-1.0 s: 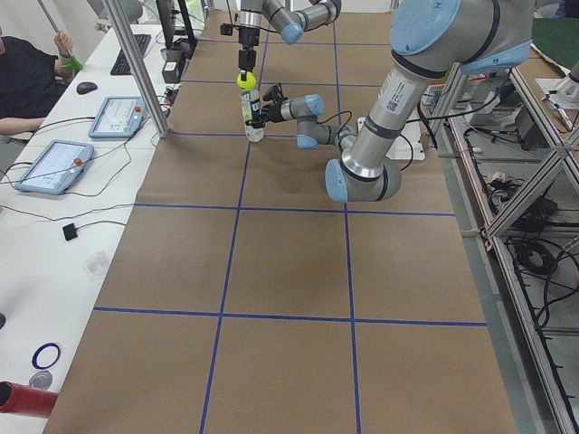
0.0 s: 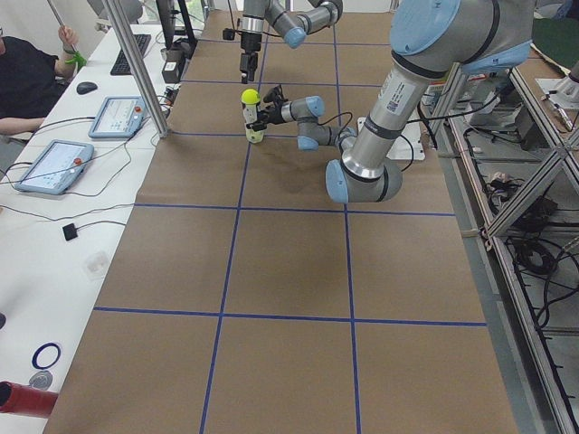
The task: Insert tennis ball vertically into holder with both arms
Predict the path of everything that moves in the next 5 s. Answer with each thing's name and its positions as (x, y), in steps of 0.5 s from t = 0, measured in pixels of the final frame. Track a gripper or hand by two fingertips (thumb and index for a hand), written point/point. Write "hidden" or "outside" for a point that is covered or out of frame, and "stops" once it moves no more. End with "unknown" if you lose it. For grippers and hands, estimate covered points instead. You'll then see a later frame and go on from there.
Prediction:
yellow tennis ball: (251, 98) (251, 98) (251, 98) (251, 98) (252, 112) (253, 123) stops
person's raised hand: (64, 29)/(61, 26) (62, 27)/(60, 24) (61, 25)/(58, 21) (59, 23)/(56, 19) (55, 24)/(52, 20) (54, 26)/(51, 22) (57, 30)/(55, 27) (61, 34)/(59, 31) (65, 38)/(63, 35) (70, 40)/(67, 38) (71, 41)/(69, 39)
robot's left gripper: (247, 126)/(256, 115) (248, 126)/(256, 115) (248, 126)/(256, 115) (248, 126)/(256, 115) (248, 127)/(256, 115) (247, 127)/(256, 115) (248, 127)/(256, 116) (251, 127)/(261, 116) (269, 130)/(279, 119) (286, 146)/(296, 135) (279, 168)/(290, 154)
robot's right gripper: (243, 85)/(249, 83) (243, 85)/(249, 82) (244, 84)/(249, 82) (247, 86)/(247, 86) (250, 94)/(250, 94) (251, 95)/(251, 95) (249, 92)/(251, 90) (242, 80)/(247, 78) (237, 72)/(243, 70) (230, 49)/(237, 50) (228, 34)/(234, 35)

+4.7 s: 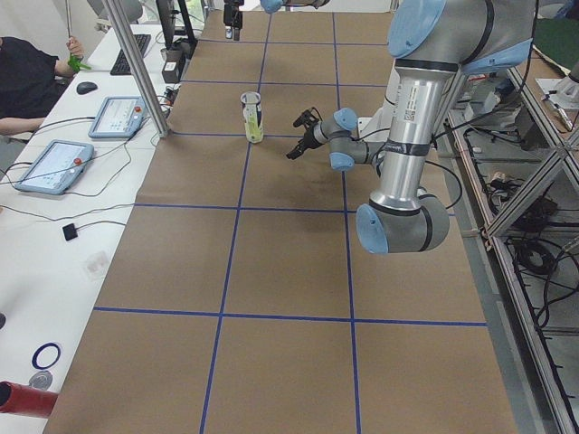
person's raised hand: (71, 41)/(69, 39) (71, 41)/(69, 39) (71, 40)/(69, 38) (71, 39)/(68, 37) (67, 41)/(63, 41) (65, 42)/(61, 42) (63, 42)/(60, 42) (60, 40)/(56, 41) (58, 37)/(53, 38) (55, 32)/(51, 32) (53, 28)/(49, 26)
robot's left gripper: (287, 157)/(298, 144) (271, 172)/(282, 156) (245, 196)/(256, 177) (227, 235)/(236, 209) (229, 275)/(236, 245) (240, 289)/(242, 257) (244, 308)/(245, 276) (239, 307)/(242, 275) (248, 307)/(250, 275) (258, 304)/(259, 271) (259, 304)/(259, 271)
robot's right gripper: (228, 40)/(235, 42) (229, 32)/(235, 33) (241, 32)/(243, 30) (256, 25)/(254, 19) (275, 11)/(274, 4) (282, 6)/outside (288, 3)/outside stops

